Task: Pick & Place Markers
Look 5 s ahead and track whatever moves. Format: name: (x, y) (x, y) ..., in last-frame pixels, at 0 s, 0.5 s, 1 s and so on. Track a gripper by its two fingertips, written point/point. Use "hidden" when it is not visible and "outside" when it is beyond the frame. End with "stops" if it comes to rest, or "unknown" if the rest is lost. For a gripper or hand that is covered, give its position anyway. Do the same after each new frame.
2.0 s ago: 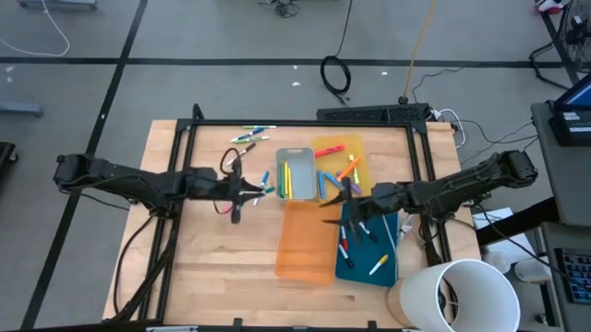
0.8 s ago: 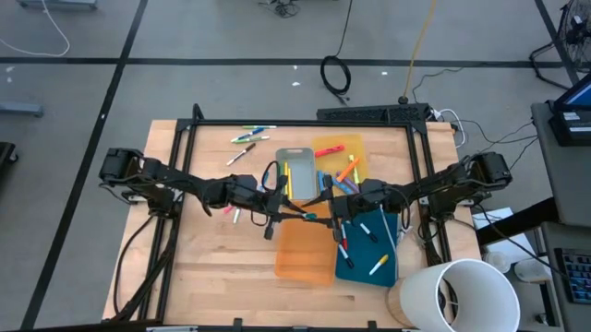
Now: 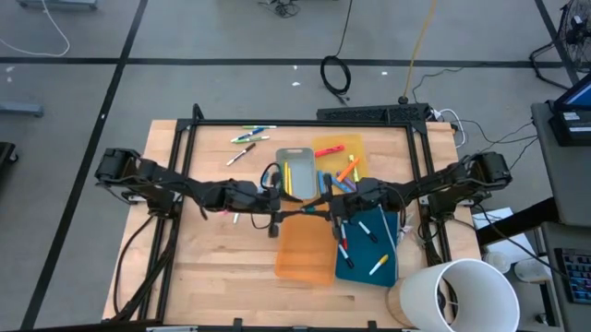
teal-capped marker: (301, 211) (332, 220) (359, 236) (354, 251) stops
pink-capped marker: (233, 205) (233, 205) (233, 205) (233, 205) hidden (232, 204) (232, 204) (232, 204) (232, 207) (254, 213) (275, 218)
robot's left gripper: (305, 200)/(304, 209) (274, 175)/(280, 193) (255, 171)/(262, 187) (252, 173)/(260, 189) (234, 193)/(243, 206) (222, 196)/(231, 209) (228, 196)/(235, 209) (229, 203)/(233, 209) (238, 205)/(239, 206) (272, 205)/(271, 208) (291, 217)/(290, 219)
robot's right gripper: (302, 216)/(302, 215) (320, 222)/(320, 221) (359, 240)/(359, 238) (355, 247)/(351, 237) (344, 247)/(340, 237) (332, 239)/(328, 229) (330, 239)/(327, 230) (330, 238)/(327, 230) (330, 238)/(326, 229) (311, 220)/(309, 211) (302, 219)/(300, 210)

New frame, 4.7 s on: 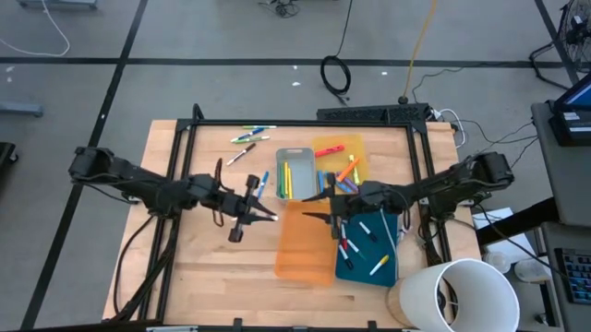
pink-capped marker: (263, 216) (283, 219) (291, 220) (292, 219) (292, 219) (302, 220) (330, 225) (350, 233) stops
robot's left gripper: (275, 216)/(274, 219) (300, 220)/(299, 222) (300, 221)/(299, 224) (301, 220)/(300, 222) (301, 219)/(300, 221) (301, 212)/(299, 221) (277, 198)/(278, 214) (251, 206)/(254, 216) (247, 209)/(251, 219) (244, 212)/(246, 222) (235, 215)/(238, 225)
robot's right gripper: (303, 212)/(302, 203) (301, 223)/(299, 213) (301, 227)/(299, 221) (299, 225)/(298, 221) (299, 223)/(299, 222) (299, 223)/(299, 223) (319, 227)/(319, 226) (354, 246)/(353, 245) (347, 242)/(345, 235) stops

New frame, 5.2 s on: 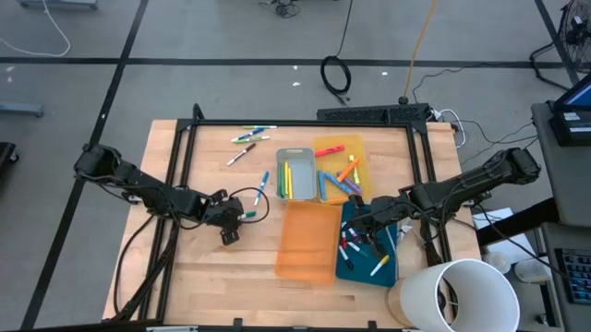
dark green-capped marker: (244, 217) (244, 217) (260, 218) (274, 218) (290, 220) (287, 224) (296, 222) (304, 220) (313, 218) (329, 229) (345, 239)
robot's left gripper: (238, 214)/(241, 224) (236, 218)/(237, 220) (260, 216)/(260, 218) (280, 218)/(279, 220) (295, 220)/(294, 222) (292, 226)/(291, 228) (296, 217)/(295, 219) (302, 218)/(301, 220) (296, 203)/(296, 210) (274, 193)/(276, 206) (269, 196)/(274, 208)
robot's right gripper: (344, 241)/(341, 234) (344, 241)/(341, 233) (328, 222)/(327, 214) (304, 209)/(303, 201) (298, 222)/(296, 214) (299, 226)/(297, 218) (298, 228)/(296, 220) (297, 224)/(297, 222) (300, 220)/(300, 219) (340, 233)/(340, 231) (348, 236)/(347, 228)

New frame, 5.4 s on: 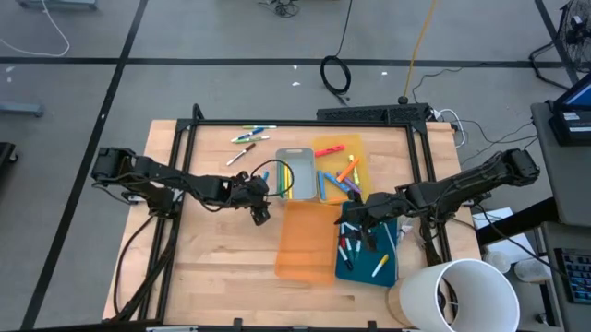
light blue marker: (261, 187) (260, 189) (259, 190) (259, 193) (265, 206) (287, 236) (305, 241) (307, 251) stops
robot's left gripper: (265, 191)/(271, 203) (254, 184)/(263, 193) (250, 192)/(258, 200) (238, 196)/(239, 198) (260, 207)/(261, 208) (288, 243)/(287, 245) (302, 239)/(301, 243) (296, 227)/(295, 237) (236, 164)/(242, 171) (233, 154)/(241, 166) (230, 161)/(238, 170)
robot's right gripper: (338, 236)/(336, 226) (334, 236)/(331, 226) (334, 234)/(331, 224) (333, 232)/(330, 222) (329, 225)/(327, 215) stops

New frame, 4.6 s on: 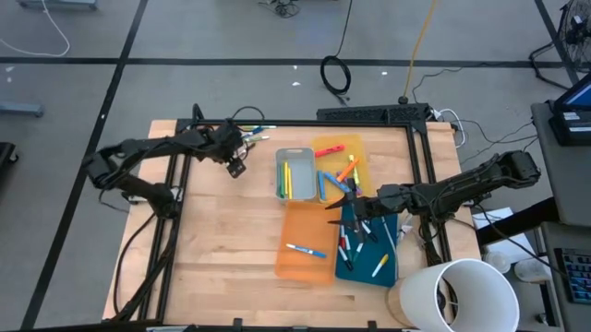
brown-capped marker: (241, 154) (244, 155) (247, 156) (253, 162) (270, 189) (286, 212) (301, 214) (305, 219) (308, 234) (303, 243) (297, 237)
robot's left gripper: (231, 153)/(239, 164) (230, 162)/(238, 170) (234, 166)/(235, 167) (245, 167)/(245, 168) (268, 194)/(268, 196) (289, 211)/(289, 213) (301, 213)/(300, 215) (299, 213)/(298, 216) (281, 196)/(281, 200) (275, 189)/(276, 193) (254, 147)/(262, 156)
robot's right gripper: (327, 221)/(326, 210) (327, 221)/(326, 210) (327, 221)/(326, 210) (327, 221)/(326, 210) (309, 204)/(309, 193) (296, 212)/(295, 201) (299, 221)/(297, 214) (299, 221)/(299, 221) (308, 249)/(308, 249) (306, 255)/(302, 247) (307, 248)/(302, 238)

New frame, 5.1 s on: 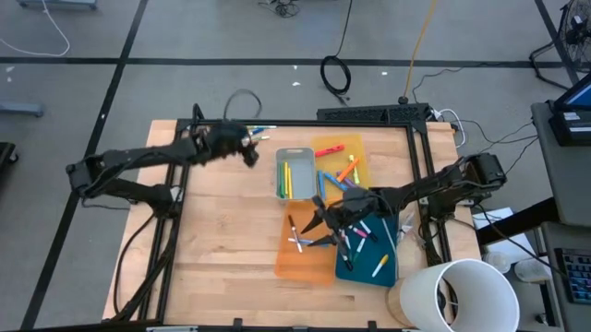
brown-capped marker: (295, 234) (303, 226) stops
dark blue marker: (248, 135) (248, 135) (248, 135) (246, 135) (242, 138) (237, 143) hidden (218, 158) (210, 162) (205, 165) (203, 166)
lime green marker: (252, 139) (252, 139) (252, 139) (252, 139) (249, 150) (244, 172) (244, 204) (254, 234) (266, 259) (272, 269) (273, 270)
green and white marker: (260, 127) (260, 127) hidden hidden hidden (257, 143) (258, 156) (261, 167) stops
robot's left gripper: (250, 136)/(259, 145) (254, 128)/(262, 133) (258, 126)/(265, 130) (256, 125)/(256, 125) (255, 134)/(255, 135) (255, 133)/(255, 133) (242, 199)/(243, 200) (249, 221)/(250, 232) (254, 227)/(255, 239) (256, 249)/(255, 260) (267, 267)/(262, 278)

